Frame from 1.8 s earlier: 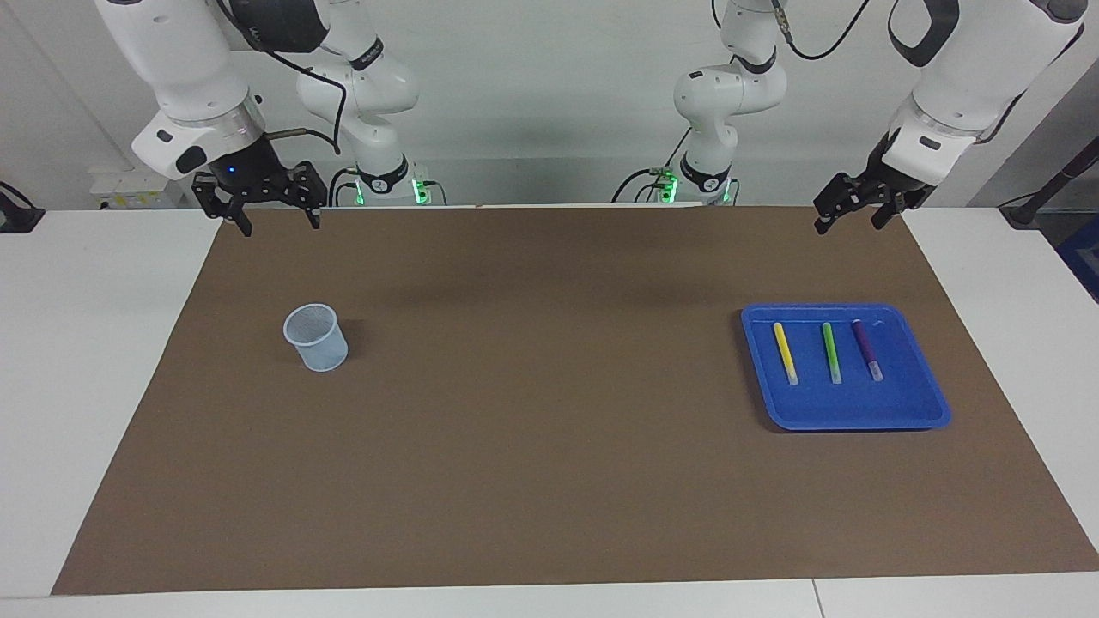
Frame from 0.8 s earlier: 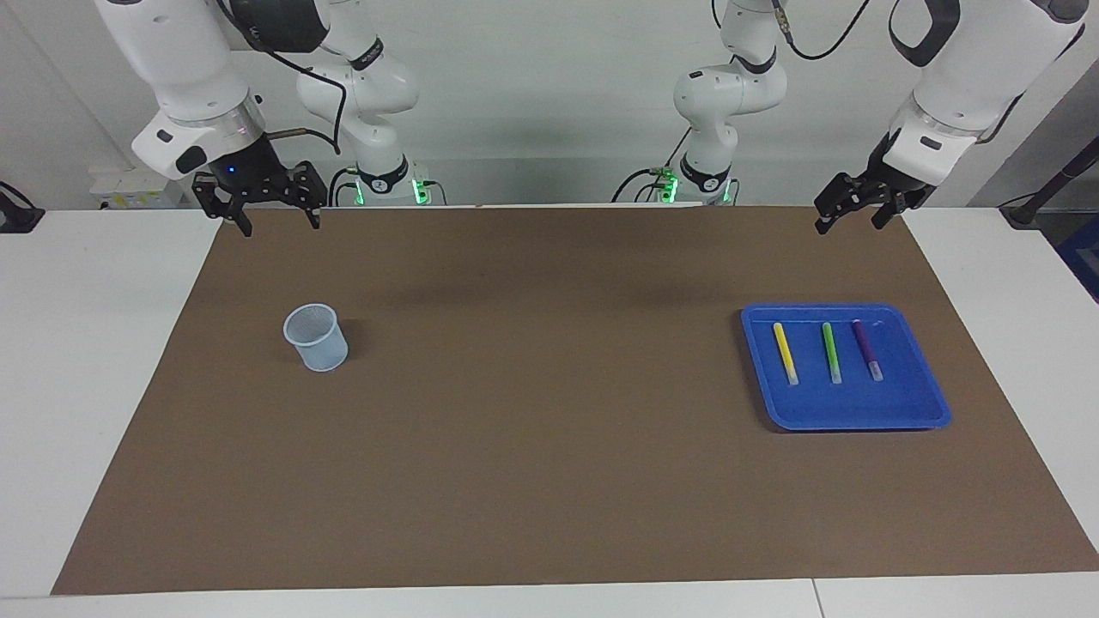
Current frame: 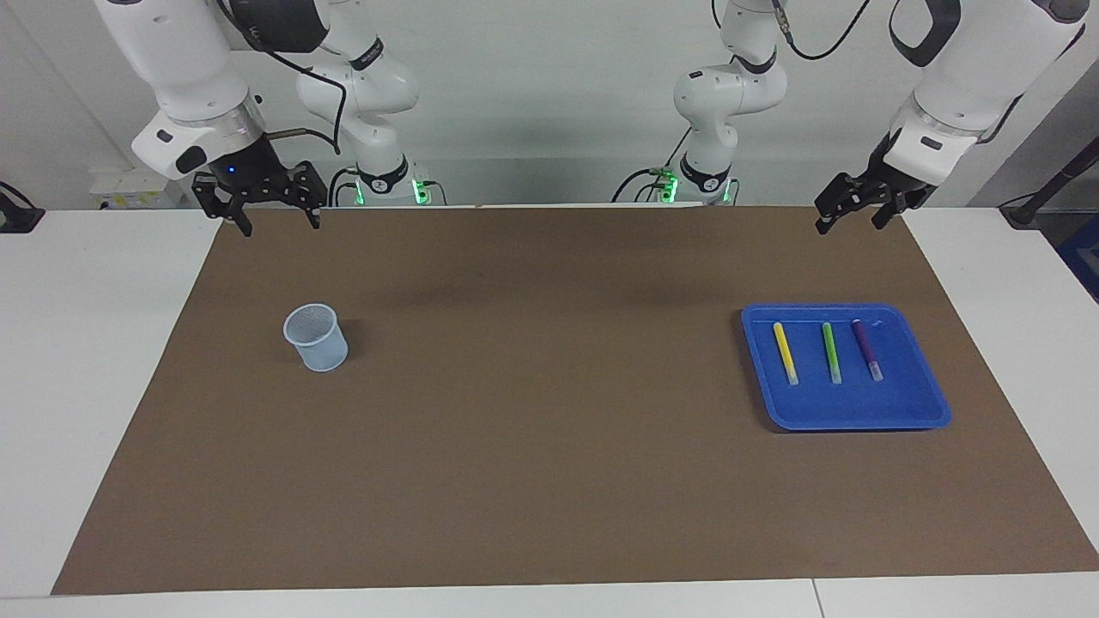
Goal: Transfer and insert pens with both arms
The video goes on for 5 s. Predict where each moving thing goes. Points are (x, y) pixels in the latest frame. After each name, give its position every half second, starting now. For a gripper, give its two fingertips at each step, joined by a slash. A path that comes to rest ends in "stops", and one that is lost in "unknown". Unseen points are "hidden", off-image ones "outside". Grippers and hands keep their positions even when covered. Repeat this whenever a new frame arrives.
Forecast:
robot's left gripper: (824, 229)/(876, 223) (823, 229)/(876, 224) (823, 233)/(876, 227) (818, 248)/(868, 242) (814, 258)/(863, 252) (814, 257)/(863, 250) (813, 257)/(863, 250) (814, 256)/(863, 250) (814, 256)/(863, 250) (812, 257)/(861, 250) (810, 275)/(856, 268)

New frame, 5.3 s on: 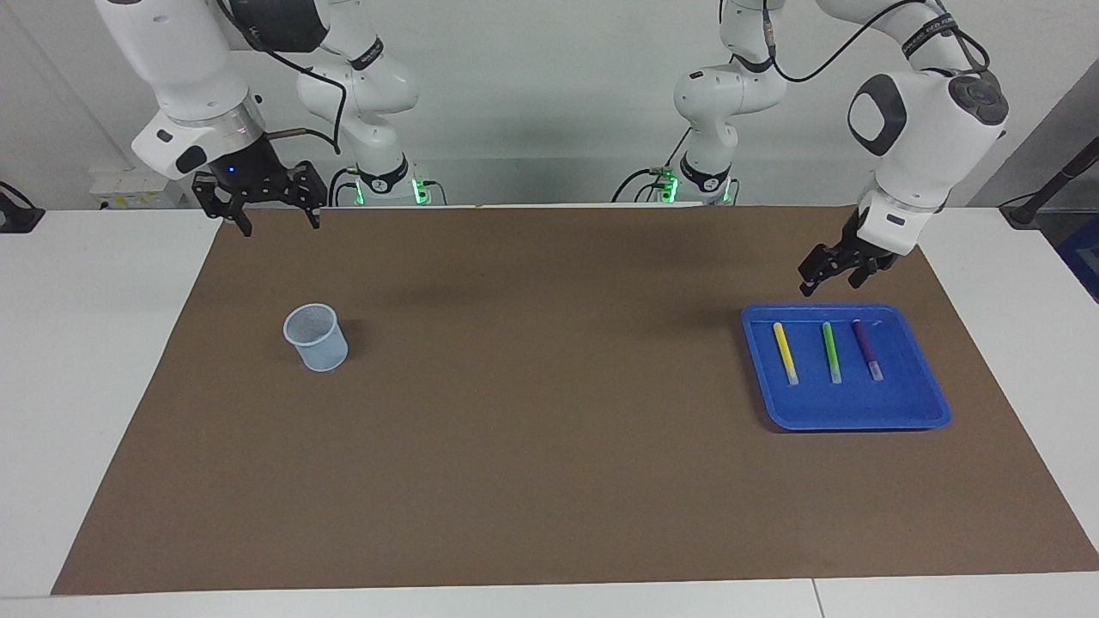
yellow pen: (785, 354) (785, 354) (785, 354) (785, 354) (785, 354) (786, 354) (786, 354) (784, 349) (782, 340) (764, 324) (726, 312)
robot's left gripper: (808, 294)/(852, 286) (803, 327)/(845, 319) (799, 348)/(840, 340) (790, 370)/(830, 362) (778, 369)/(816, 362) (779, 365)/(802, 361) (784, 365)/(792, 364) (781, 363)/(788, 362) (784, 352)/(791, 350) (768, 336)/(774, 332) (729, 323)/(731, 317)
robot's right gripper: (251, 232)/(314, 225) (253, 232)/(316, 225) (253, 232)/(316, 225) (260, 232)/(323, 224) (269, 236)/(331, 227) (288, 239)/(348, 229) (335, 248)/(389, 243) (388, 259)/(433, 258) (432, 262)/(469, 267) (474, 270)/(504, 280) (502, 274)/(526, 285)

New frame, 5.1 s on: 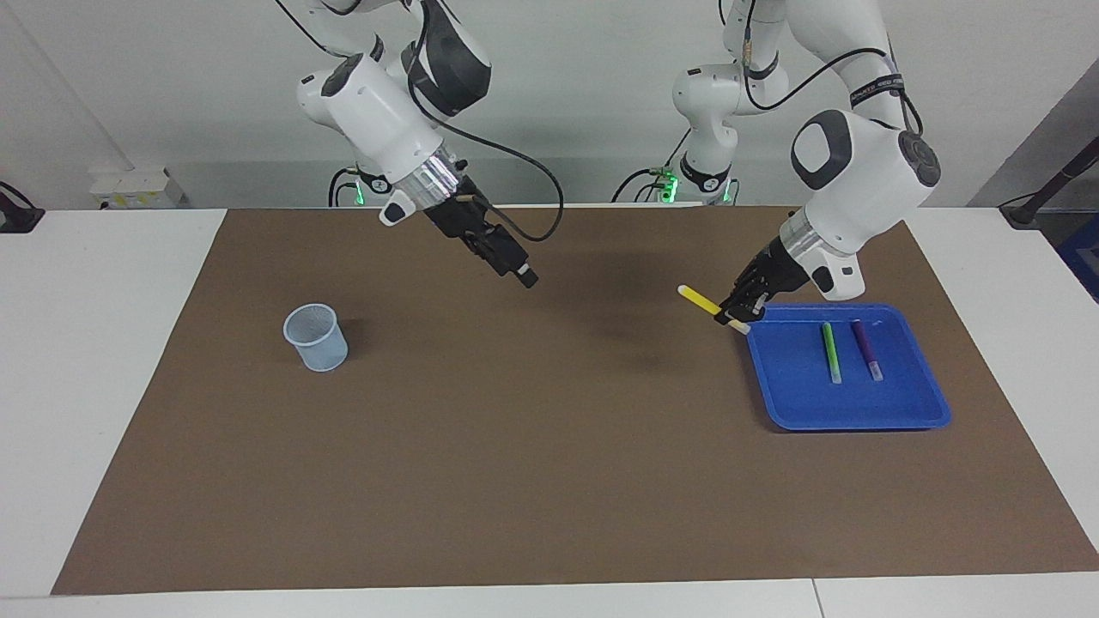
yellow pen: (714, 309) (670, 304) (651, 289) (641, 287) (636, 285) (635, 285) (635, 285) (637, 284) (638, 283) (640, 283) (624, 287)
robot's left gripper: (720, 321)/(721, 315) (679, 317)/(678, 310) (659, 301)/(656, 294) (652, 300)/(649, 293) (644, 297)/(641, 290) (644, 296)/(641, 289) (644, 296)/(642, 289) (645, 295)/(642, 288) (646, 294)/(644, 288) (647, 295)/(641, 279) (650, 292)/(645, 270)
robot's right gripper: (508, 274)/(533, 284) (559, 259)/(590, 264) (589, 250)/(618, 254) (597, 259)/(625, 262) (602, 267)/(628, 271) (609, 271)/(626, 273) (607, 274)/(622, 276) (613, 274)/(623, 276) (615, 277)/(620, 278) (613, 279)/(619, 279) (605, 282)/(612, 283)

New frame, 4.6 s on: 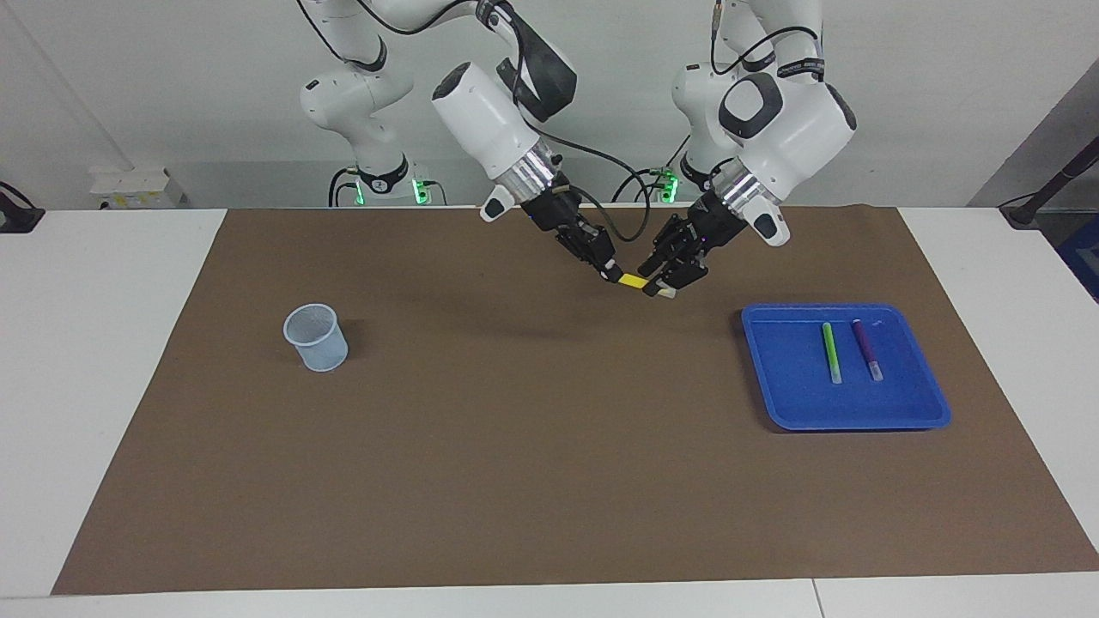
yellow pen: (640, 283) (618, 288) (558, 297) (437, 284) (343, 272) (297, 294) (300, 307) (317, 328) stops
robot's left gripper: (648, 294)/(643, 276) (651, 292)/(646, 268) (666, 288)/(666, 265) (712, 279)/(731, 266) (774, 278)/(805, 274) (810, 299)/(847, 299) (820, 325)/(854, 326) (818, 344)/(850, 345) (818, 358)/(850, 358) (822, 363)/(845, 364) (830, 364)/(838, 364)
robot's right gripper: (614, 278)/(619, 279) (595, 286)/(602, 287) (541, 297)/(550, 297) (428, 289)/(438, 287) (340, 269)/(351, 265) (283, 304)/(294, 299) (296, 308)/(307, 303) (303, 318)/(315, 313) (298, 320)/(349, 300) (345, 311)/(397, 298) (394, 296)/(440, 295)

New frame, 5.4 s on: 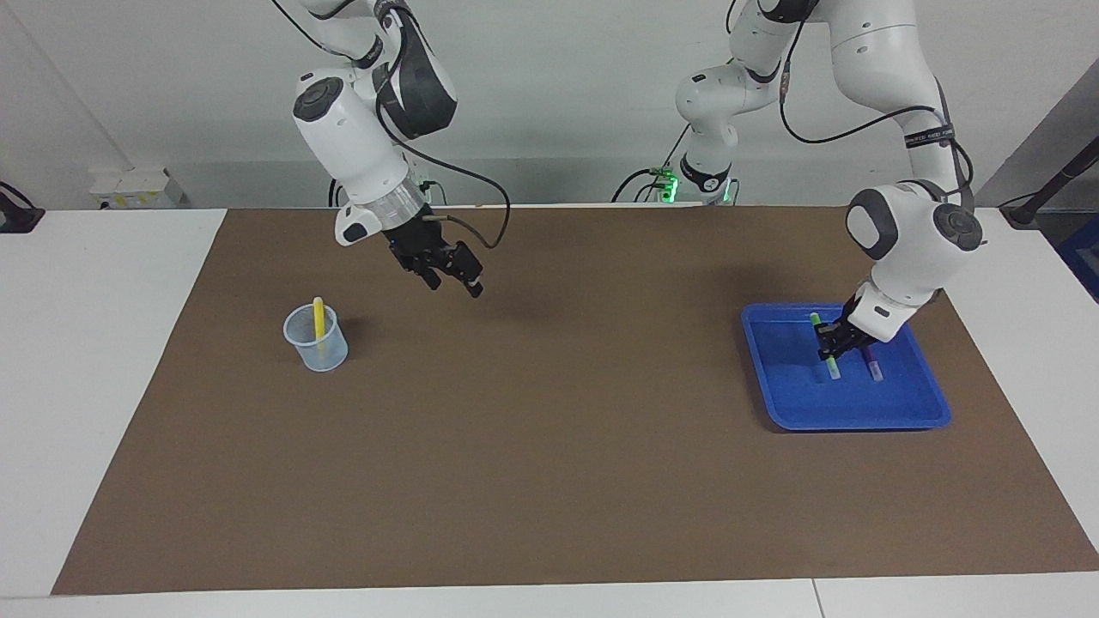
green pen: (824, 345) (798, 336) (759, 324) (721, 305) (690, 289) (667, 284) (655, 281) stops
robot's left gripper: (824, 357)/(832, 357) (805, 352)/(811, 350) (762, 338)/(765, 333) (732, 323)/(731, 316) (696, 297)/(694, 291) (671, 295)/(668, 289) stops
robot's right gripper: (442, 287)/(480, 294) (473, 288)/(502, 299) (501, 291)/(527, 299) (533, 285)/(559, 290) (576, 266)/(601, 268) (615, 248)/(644, 247) (623, 258)/(649, 259) (626, 264)/(645, 265) (623, 270)/(639, 272) stops

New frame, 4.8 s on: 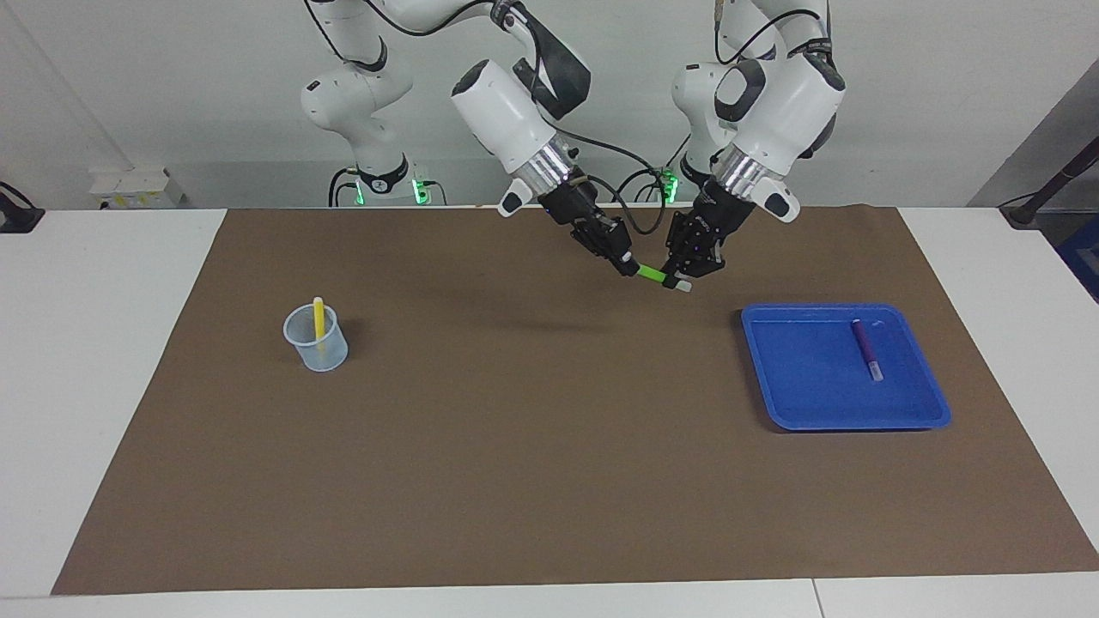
green pen: (658, 276) (659, 278) (613, 287) (523, 291) (407, 276) (340, 289) (321, 319) (316, 330) (319, 342) stops
robot's left gripper: (668, 287)/(664, 281) (673, 290)/(663, 274) (674, 288)/(665, 267) (728, 267)/(739, 256) (780, 260)/(802, 255) (833, 270)/(859, 267) (847, 309)/(874, 307) (855, 333)/(883, 331) (854, 350)/(882, 349) (859, 356)/(875, 356) (862, 356)/(870, 355)
robot's right gripper: (630, 273)/(635, 273) (629, 274)/(635, 274) (599, 290)/(606, 289) (518, 295)/(527, 294) (394, 276)/(404, 273) (345, 293)/(355, 288) (322, 312)/(331, 306) (313, 320)/(329, 310) (318, 321)/(367, 297) (379, 305)/(428, 294) (425, 288)/(469, 287)

